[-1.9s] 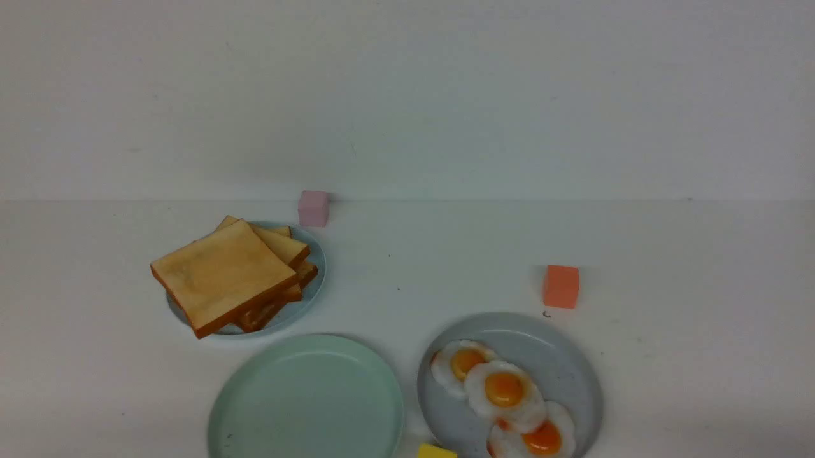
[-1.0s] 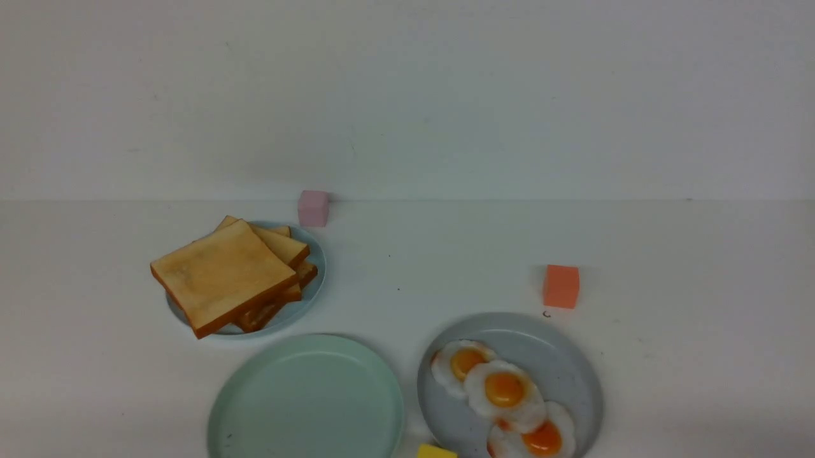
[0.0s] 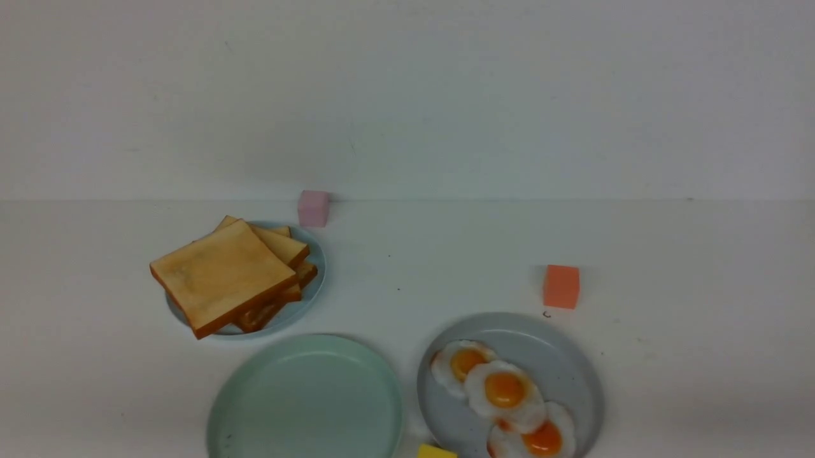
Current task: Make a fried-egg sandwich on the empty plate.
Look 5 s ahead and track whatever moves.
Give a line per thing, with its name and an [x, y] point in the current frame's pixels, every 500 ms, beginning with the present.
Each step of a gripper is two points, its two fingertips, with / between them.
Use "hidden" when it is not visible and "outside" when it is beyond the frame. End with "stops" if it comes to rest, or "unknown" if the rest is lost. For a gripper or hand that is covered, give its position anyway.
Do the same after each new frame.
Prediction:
toast slice: [223, 276] [223, 276] [223, 276] [223, 276] [224, 275] [227, 252] [253, 275] [315, 413] stops
robot's left gripper: outside outside [81, 326]/[109, 304] [132, 284]/[163, 259] [167, 303]/[202, 276] [175, 268]/[178, 265] [241, 327]/[245, 326] [265, 414]/[278, 410] [196, 327]/[255, 326] [208, 408]/[218, 414] [220, 433]/[226, 438]
robot's right gripper: outside outside outside [690, 333]/[714, 331] [689, 334]/[713, 331] [689, 337]/[713, 334] [686, 337]/[708, 335] [673, 343]/[704, 337] [574, 351]/[609, 338] [513, 361]/[545, 354] [508, 385]/[531, 380]

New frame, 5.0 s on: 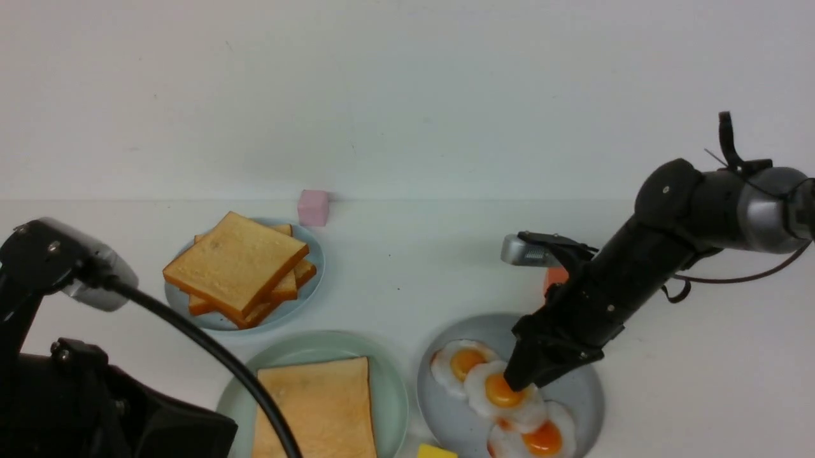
fried egg: [504, 394] [502, 382] [440, 388] [378, 395] [316, 402] [316, 402] hidden hidden hidden hidden hidden
toast slice: [236, 263] [236, 263] [236, 263] [236, 263] [236, 263] [236, 263] [248, 288] [268, 328] [288, 368] [306, 385] [311, 396]
robot's left gripper: [220, 433]/[226, 438] [217, 431]/[224, 436] [137, 441]/[147, 446] [133, 438]/[145, 442] [176, 300]/[194, 289] [182, 286]/[215, 252] [188, 291]/[211, 266] [190, 242]/[191, 241] [229, 346]/[230, 346] [249, 371]/[250, 371] [243, 386]/[258, 379]
robot's right gripper: [508, 385]/[531, 380] [520, 371]/[521, 370] [349, 339]/[351, 339] [321, 372]/[352, 357] [440, 257]/[482, 222] [529, 365]/[568, 319] [532, 366]/[571, 319] [527, 382]/[566, 335] [540, 379]/[579, 330] [544, 384]/[582, 335] [546, 384]/[585, 337]

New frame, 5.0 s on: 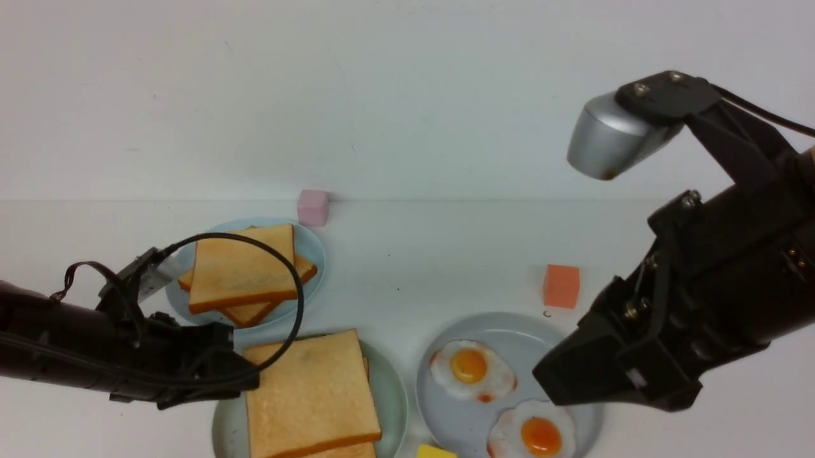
robot's left gripper: [243, 386]/[258, 379] [165, 303]/[209, 293] [189, 456]/[191, 457] outside outside outside stops
robot's right gripper: [546, 384]/[585, 337] [603, 315]/[603, 314] [767, 437]/[767, 436] outside outside outside outside outside outside stops

